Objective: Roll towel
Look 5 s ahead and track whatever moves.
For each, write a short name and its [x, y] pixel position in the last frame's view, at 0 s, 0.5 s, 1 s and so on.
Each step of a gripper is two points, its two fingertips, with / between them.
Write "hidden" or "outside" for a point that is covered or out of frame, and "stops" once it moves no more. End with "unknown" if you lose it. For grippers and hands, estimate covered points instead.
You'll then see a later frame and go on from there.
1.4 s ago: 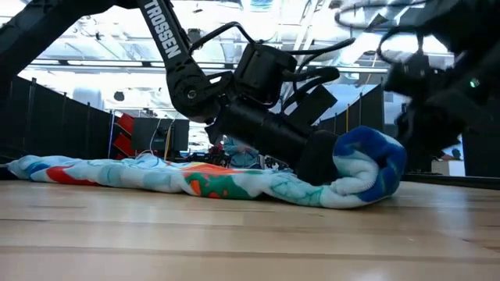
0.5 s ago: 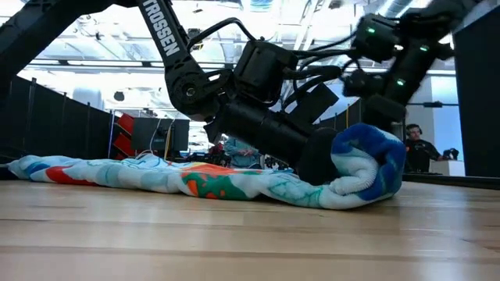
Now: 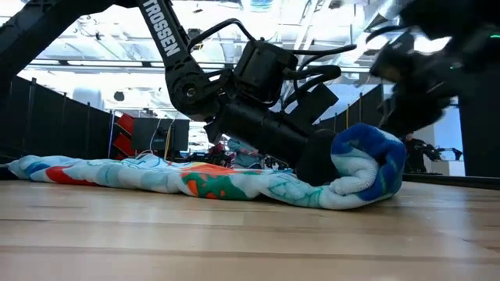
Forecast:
colourful patterned towel: [234, 176] [236, 176] [237, 176] [238, 176] [238, 176] [238, 176] [237, 176] [234, 176] [231, 176] [225, 176] [218, 176]
left gripper: [358, 179]/[350, 177] [359, 177]/[351, 176] [360, 175]/[353, 174] [362, 173]/[354, 173] [363, 173]/[346, 170] [362, 170]/[343, 168] [354, 180]/[339, 177] [345, 183]/[334, 181] [340, 184]/[332, 183] [340, 184]/[332, 183] [335, 183]/[327, 181]
right gripper: [375, 144]/[384, 147] [379, 152]/[389, 155] [382, 161]/[393, 163] [386, 170]/[398, 172] [386, 170]/[398, 172] [386, 170]/[398, 172] [388, 171]/[399, 171] [401, 176]/[402, 168] [395, 187]/[394, 179] [374, 179]/[375, 174] [355, 165]/[358, 164]

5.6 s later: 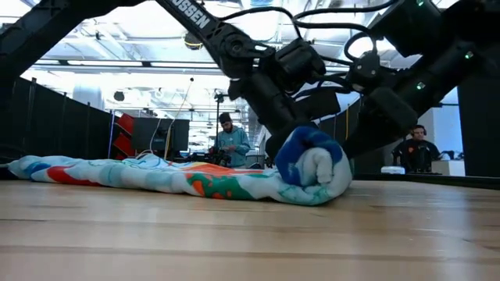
colourful patterned towel: [211, 175] [207, 174] [207, 173] [205, 174] [203, 174] [198, 173] [197, 174] [199, 174] [205, 174] [212, 175] [220, 175]
left gripper: [324, 180]/[316, 178] [314, 173]/[306, 173] [302, 164]/[295, 164] [280, 164]/[274, 163] [282, 148]/[277, 147] [298, 144]/[283, 144] [290, 158]/[271, 157] [288, 162]/[269, 161] [298, 160]/[276, 160] [312, 159]/[288, 160] [328, 161]/[304, 161]
right gripper: [338, 158]/[341, 160] [331, 160]/[335, 162] [328, 158]/[332, 160] [323, 151]/[328, 154] [316, 152]/[324, 157] [307, 162]/[317, 166] [297, 152]/[304, 155] [307, 165]/[315, 167] [319, 169]/[329, 170] [328, 169]/[340, 170] [335, 169]/[349, 170]

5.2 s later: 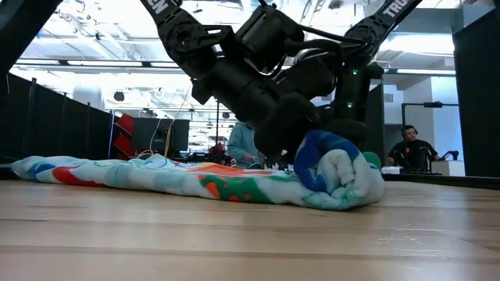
colourful patterned towel: [223, 176] [235, 176] stops
left gripper: [334, 162]/[310, 162] [334, 160]/[310, 160] [334, 160]/[310, 160] [336, 157]/[309, 160] [338, 155]/[307, 161] [340, 154]/[306, 162] [340, 154]/[306, 162] [328, 149]/[302, 156] [300, 148]/[291, 150] [285, 182]/[279, 180] [283, 182]/[277, 180]
right gripper: [337, 169]/[352, 170] [352, 169]/[370, 169] [343, 166]/[362, 166] [362, 162]/[378, 161] [347, 126]/[351, 128] [340, 145]/[350, 152] [340, 158]/[360, 172] [341, 162]/[363, 180] [340, 163]/[363, 181] [342, 163]/[368, 182] [346, 160]/[370, 180]

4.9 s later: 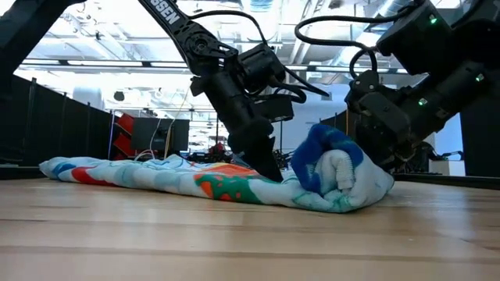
colourful patterned towel: [237, 176] [240, 175] [241, 175] [239, 178] [241, 179] [248, 180] stops
left gripper: [283, 182]/[277, 180] [282, 182]/[277, 180] [341, 120]/[333, 121] [343, 153]/[321, 155] [354, 163]/[327, 166] [363, 164]/[336, 168] [365, 163]/[335, 168] [370, 153]/[342, 160] [377, 139]/[352, 146] [345, 165]/[331, 164] [348, 170]/[334, 169]
right gripper: [345, 160]/[370, 181] [352, 158]/[373, 175] [355, 160]/[373, 175] [355, 163]/[373, 176] [348, 166]/[362, 175] [371, 169]/[382, 173] [371, 144]/[377, 146] [369, 148]/[378, 154] [373, 164]/[385, 176] stops

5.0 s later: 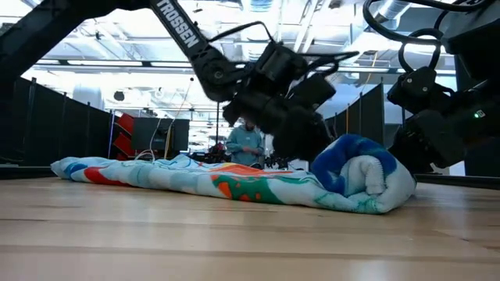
colourful patterned towel: [249, 178] [249, 178] [249, 178] [249, 178] [249, 178] [250, 178] [247, 177] [239, 176] [233, 175] [227, 173] [222, 171]
left gripper: [348, 170]/[334, 169] [353, 168]/[337, 168] [361, 166]/[338, 167] [358, 171]/[337, 171] [355, 175]/[342, 174] [357, 177]/[347, 175] [355, 177]/[345, 175] [348, 174]/[337, 173] [337, 171]/[326, 170] [326, 165]/[314, 164] [315, 151]/[300, 151]
right gripper: [373, 164]/[385, 176] [373, 164]/[385, 176] [373, 164]/[385, 176] [374, 163]/[385, 175] [399, 173]/[407, 180] [416, 187]/[420, 187] [394, 184]/[396, 181] [375, 168]/[378, 169] [360, 162]/[364, 164] [345, 157]/[349, 160] [338, 155]/[342, 158]

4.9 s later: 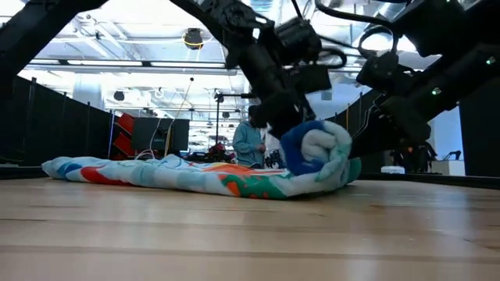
colourful patterned towel: [223, 171] [220, 171] [221, 172] [222, 171] [221, 171] [216, 170] [211, 171] [211, 171] [212, 172] stops
left gripper: [316, 153]/[302, 153] [309, 144]/[293, 145] [316, 164]/[295, 164] [314, 168]/[296, 167] [301, 164]/[284, 163] [298, 126]/[291, 126] [294, 143]/[279, 142] [291, 151]/[274, 150] [288, 154]/[271, 153] [288, 155]/[271, 154] [284, 153]/[267, 152]
right gripper: [339, 155]/[344, 158] [332, 155]/[337, 158] [337, 158]/[342, 161] [331, 151]/[336, 154] [327, 149]/[331, 152] [312, 152]/[317, 154] [302, 157]/[312, 165] [303, 161]/[315, 168] [307, 164]/[319, 170] [309, 165]/[323, 170] [297, 149]/[306, 152]

